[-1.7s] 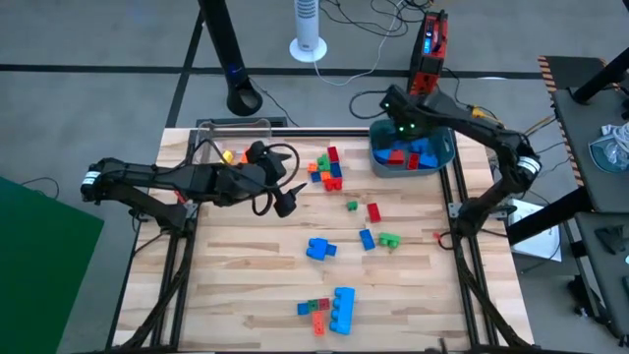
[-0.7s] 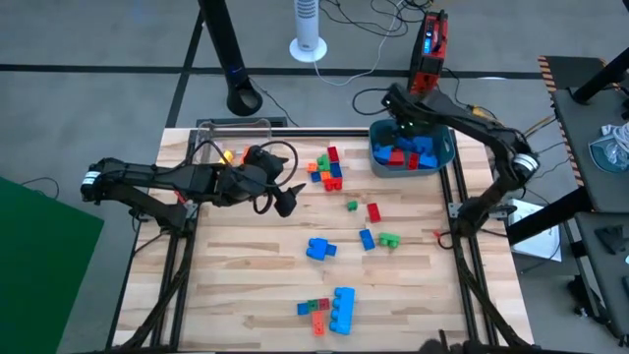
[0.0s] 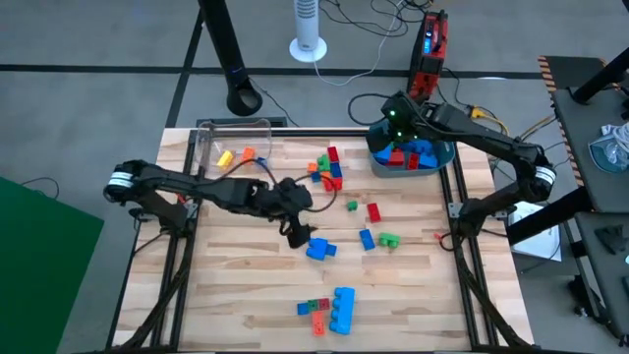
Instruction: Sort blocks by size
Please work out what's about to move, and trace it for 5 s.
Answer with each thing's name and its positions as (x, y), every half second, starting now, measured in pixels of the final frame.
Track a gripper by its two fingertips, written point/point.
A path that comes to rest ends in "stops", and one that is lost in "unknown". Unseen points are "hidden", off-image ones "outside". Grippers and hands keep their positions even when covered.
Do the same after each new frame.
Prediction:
large blue block: (316, 249) (316, 249) (316, 249) (309, 250) (298, 250) stops
left gripper: (316, 228)/(304, 204) (317, 241)/(314, 218) (318, 255)/(323, 233) (311, 258)/(320, 236) (295, 257)/(307, 235) (299, 255)/(308, 234) stops

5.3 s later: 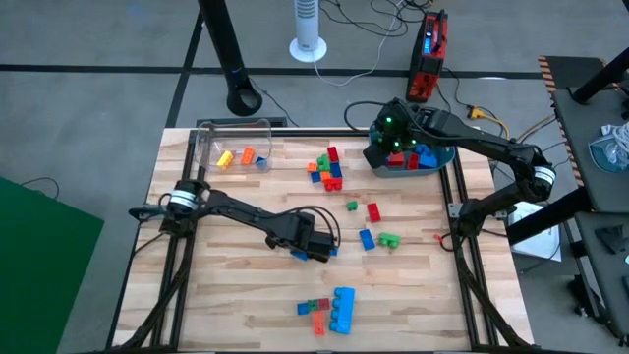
large blue block: (302, 251) (306, 252) (302, 249) (314, 215) (315, 187) (314, 171) (316, 169) stops
left gripper: (304, 258)/(309, 238) (304, 260)/(310, 243) (299, 257)/(306, 241) (316, 224)/(312, 206) (322, 197)/(315, 177) (321, 182)/(317, 161) (324, 180)/(320, 159) stops
right gripper: (376, 157)/(380, 140) (376, 157)/(380, 140) (376, 157)/(380, 140) (362, 152)/(364, 138) (357, 164)/(353, 147) (352, 183)/(344, 159) (337, 191)/(332, 165) (326, 193)/(325, 165) (317, 194)/(320, 166) (317, 190)/(320, 167) (317, 188)/(320, 167)

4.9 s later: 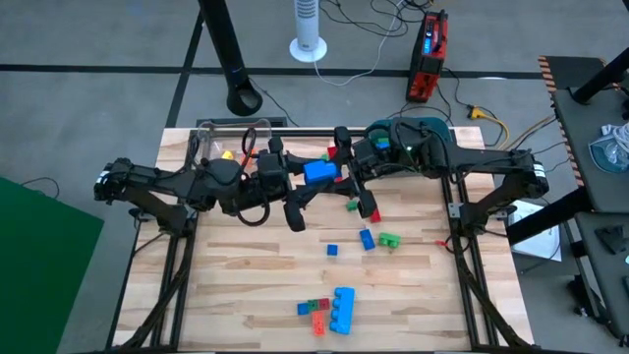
large blue block: (319, 172) (318, 172) (353, 161) (387, 150) (404, 151) (404, 159) (401, 157) (401, 157) hidden hidden hidden
left gripper: (327, 183)/(322, 160) (323, 185)/(318, 156) (315, 184)/(306, 162) (306, 183)/(293, 167) (302, 183)/(287, 169) (299, 184)/(285, 169) (291, 189)/(279, 171) (286, 191)/(276, 171) (293, 196)/(286, 174) (300, 202)/(293, 180) (304, 203)/(297, 181)
right gripper: (317, 189)/(320, 167) (317, 187)/(320, 166) (350, 171)/(355, 155) (383, 156)/(391, 143) (396, 148)/(408, 136) (372, 145)/(383, 132) (324, 144)/(327, 136) (300, 148)/(300, 143) (297, 166)/(297, 162) (294, 170)/(294, 165) (293, 170)/(293, 166)

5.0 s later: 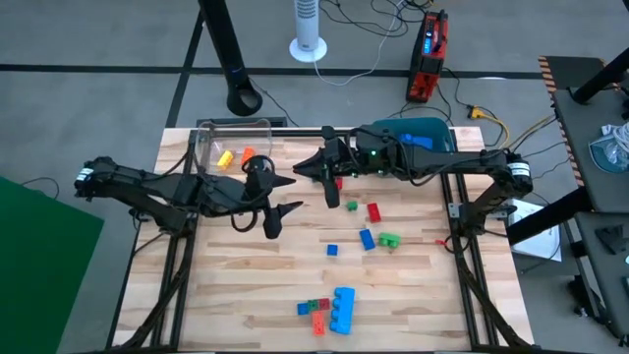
left gripper: (304, 203)/(297, 181) (306, 207)/(302, 184) (307, 205)/(303, 183) (307, 205)/(303, 182) (307, 205)/(303, 182) (307, 197)/(300, 175) (295, 193)/(287, 172) (281, 190)/(272, 170) (277, 190)/(267, 173) stops
right gripper: (293, 170)/(293, 166) (292, 168)/(292, 165) (293, 167)/(293, 162) (294, 166)/(294, 161) (294, 164)/(294, 159) (306, 156)/(306, 152) (310, 150)/(311, 146) (312, 144)/(313, 140) (316, 145)/(317, 141) (320, 147)/(322, 143) (327, 151)/(328, 147)

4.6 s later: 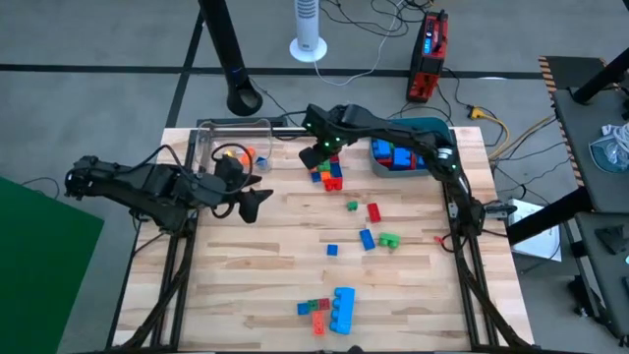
left gripper: (274, 191)/(262, 178) (279, 187)/(266, 172) (283, 182)/(270, 167) (288, 178)/(274, 161) (287, 177)/(274, 160) (294, 179)/(281, 161) (306, 183)/(293, 163) (318, 187)/(305, 166) (297, 167)/(282, 150) (264, 148)/(248, 132) (243, 138)/(228, 121)
right gripper: (321, 148)/(323, 144) (328, 152)/(329, 148) (334, 156)/(334, 151) (341, 160)/(340, 155) (316, 137)/(316, 133) (305, 126)/(306, 122) (305, 124)/(306, 120) (304, 121)/(305, 118) (320, 134)/(322, 130) (335, 160)/(333, 153) (347, 190)/(344, 175)

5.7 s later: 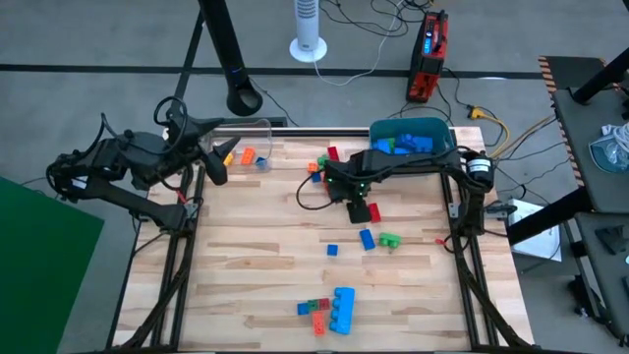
small green block: hidden hidden hidden (302, 164) (287, 143) (290, 135) (292, 129) (291, 134) (291, 139) (277, 131) hidden
left gripper: (241, 137)/(225, 119) (251, 141)/(236, 122) (262, 147)/(248, 127) (261, 144)/(246, 126) (271, 164)/(259, 141) (282, 155)/(265, 131) (292, 148)/(272, 123) (295, 147)/(280, 126) (299, 146)/(287, 130) (284, 138)/(276, 124) (253, 136)/(246, 126)
right gripper: (355, 206)/(349, 189) (354, 210)/(350, 198) (353, 207)/(351, 199) (303, 169)/(302, 159) (287, 148)/(288, 139) (289, 139)/(289, 130) (290, 133)/(289, 124) (289, 136)/(288, 127) (288, 138)/(287, 130) (285, 134)/(285, 122) (290, 135)/(291, 125)

